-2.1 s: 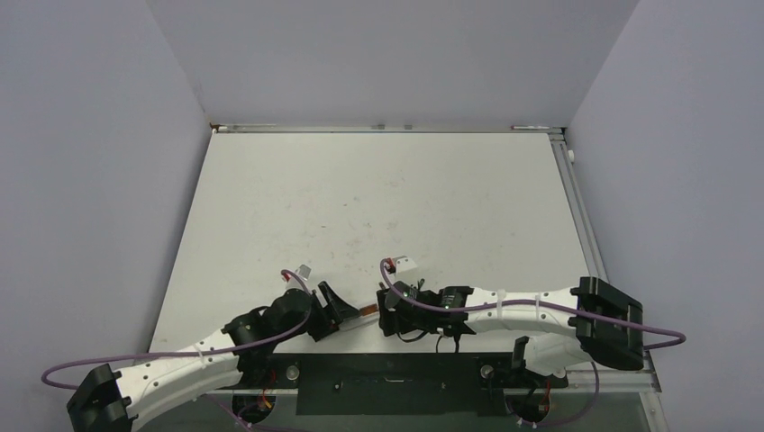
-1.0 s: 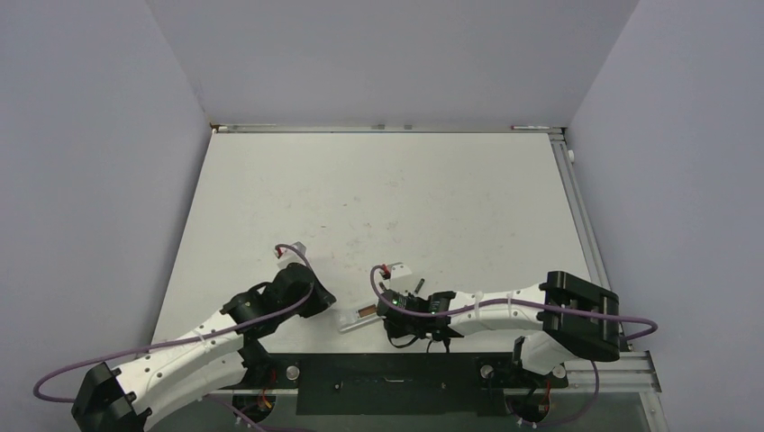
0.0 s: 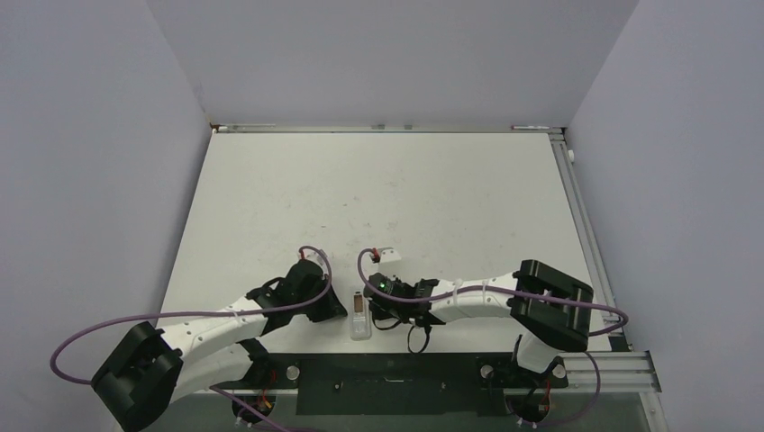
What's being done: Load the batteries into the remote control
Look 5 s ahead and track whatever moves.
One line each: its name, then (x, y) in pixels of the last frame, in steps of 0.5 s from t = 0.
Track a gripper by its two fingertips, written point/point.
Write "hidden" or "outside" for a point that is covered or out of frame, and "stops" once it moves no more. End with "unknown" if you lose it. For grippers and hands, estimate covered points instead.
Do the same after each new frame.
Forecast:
white remote control: (361, 315) (358, 312) (359, 311) (359, 310) (359, 310) (359, 310) (359, 310) (363, 310) (373, 320) (382, 325) (382, 325)
left gripper: (347, 313)/(343, 316) (354, 326)/(350, 329) (366, 325)/(362, 329) (368, 326)/(364, 329) (362, 319)/(357, 324) (352, 309)/(347, 316) (343, 300)/(337, 308) (345, 301)/(340, 307) (355, 312)/(350, 316) (363, 316)/(358, 321) (363, 316)/(358, 321)
right gripper: (371, 302)/(377, 317) (360, 299)/(366, 311) (369, 292)/(375, 302) (383, 285)/(389, 298) (384, 283)/(391, 297) (382, 282)/(389, 297) (380, 280)/(388, 297) (381, 284)/(387, 295) (384, 289)/(389, 296) (394, 297)/(399, 303) (395, 313)/(400, 319)

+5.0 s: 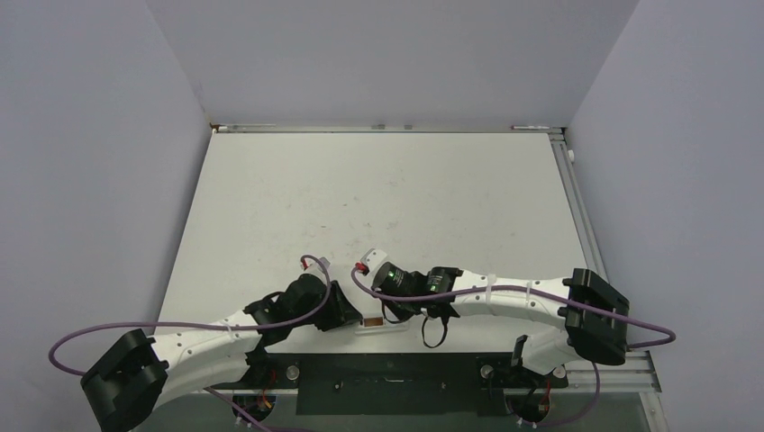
left gripper: (363, 316)/(358, 321) (358, 316)/(352, 321) (349, 317)/(342, 323) (344, 315)/(336, 323) stops
right gripper: (395, 313)/(400, 319) (389, 321)/(394, 327) (377, 323)/(381, 329) (370, 326)/(374, 332) (367, 327)/(370, 333) stops

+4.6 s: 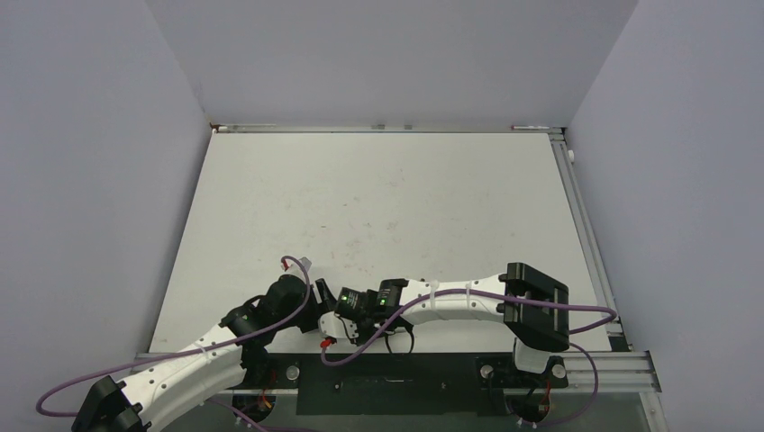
left gripper: (341, 311)/(332, 322) (342, 310)/(333, 321) (344, 309)/(334, 320) (345, 310)/(335, 320) (346, 313)/(335, 321) (345, 313)/(335, 321) (345, 313)/(335, 321) (345, 313)/(335, 321) (350, 315)/(337, 323) (355, 317)/(339, 325) (359, 320)/(346, 327)
right gripper: (362, 328)/(365, 334) (361, 326)/(364, 332) (361, 320)/(364, 326) (357, 316)/(361, 322) (351, 316)/(355, 322) (351, 316)/(355, 322) (350, 317)/(353, 323) (349, 319)/(352, 325) (363, 313)/(368, 321) (377, 306)/(384, 317) (384, 306)/(391, 317)

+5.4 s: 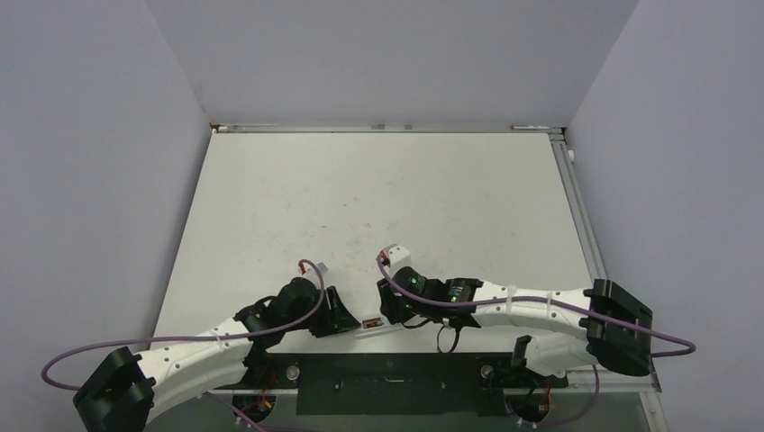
left gripper: (362, 325)/(355, 329) (362, 325)/(356, 329) (362, 325)/(356, 329) (362, 325)/(356, 329) (362, 325)/(356, 329) (361, 324)/(356, 329) (359, 322)/(353, 326) (356, 319)/(351, 323) (357, 308)/(351, 313) (358, 310)/(353, 314) (360, 318)/(355, 322)
right gripper: (383, 310)/(390, 321) (379, 319)/(385, 329) (379, 321)/(384, 330) (378, 322)/(383, 330) (377, 322)/(382, 331) (375, 322)/(379, 331) (373, 323)/(378, 331) (372, 323)/(376, 331) (388, 327)/(394, 337) (393, 328)/(400, 340) (384, 323)/(392, 335)

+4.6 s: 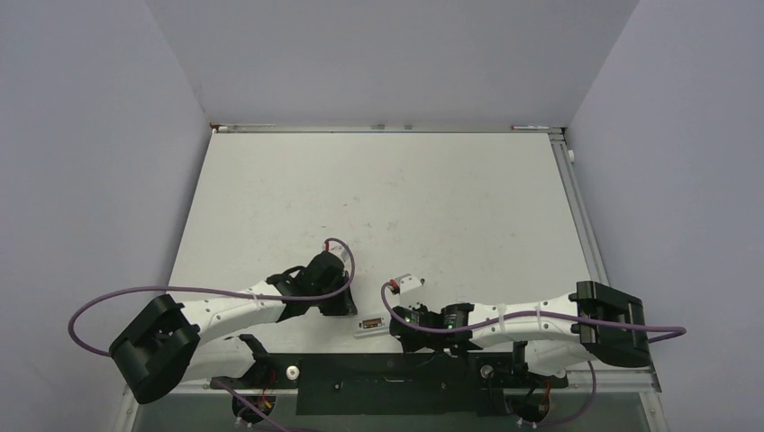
left gripper: (358, 311)/(353, 315) (360, 320)/(355, 323) (365, 331)/(360, 335) (365, 332)/(361, 336) (364, 331)/(359, 334) (362, 331)/(357, 335) (359, 331)/(355, 335) (360, 331)/(355, 335) (360, 328)/(355, 332) (360, 319)/(354, 323) (359, 310)/(354, 314)
right gripper: (393, 328)/(400, 340) (382, 322)/(391, 334) (378, 313)/(387, 325) (376, 315)/(385, 327) (375, 320)/(383, 332) (372, 322)/(381, 334) (370, 325)/(380, 337) (369, 326)/(378, 338) (367, 329)/(377, 340) (365, 333)/(375, 344) (363, 337)/(373, 348)

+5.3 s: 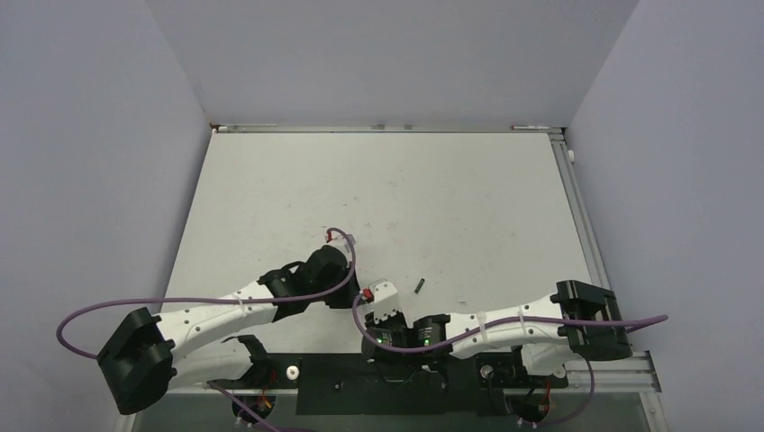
left gripper: (364, 303)/(358, 307) (383, 299)/(377, 303) (390, 297)/(384, 301) (379, 297)/(373, 301) (366, 298)/(360, 302) (362, 289)/(356, 294) (360, 294)/(351, 299) (357, 303)/(346, 308) (356, 308)/(344, 313) stops
right gripper: (365, 345)/(375, 356) (364, 352)/(373, 362) (364, 356)/(373, 365) (365, 352)/(375, 362) (368, 345)/(378, 355) (372, 335)/(385, 345) (387, 315)/(401, 325) (405, 291)/(419, 301) (414, 278)/(427, 288) (415, 280)/(425, 288) (418, 284)/(425, 289)

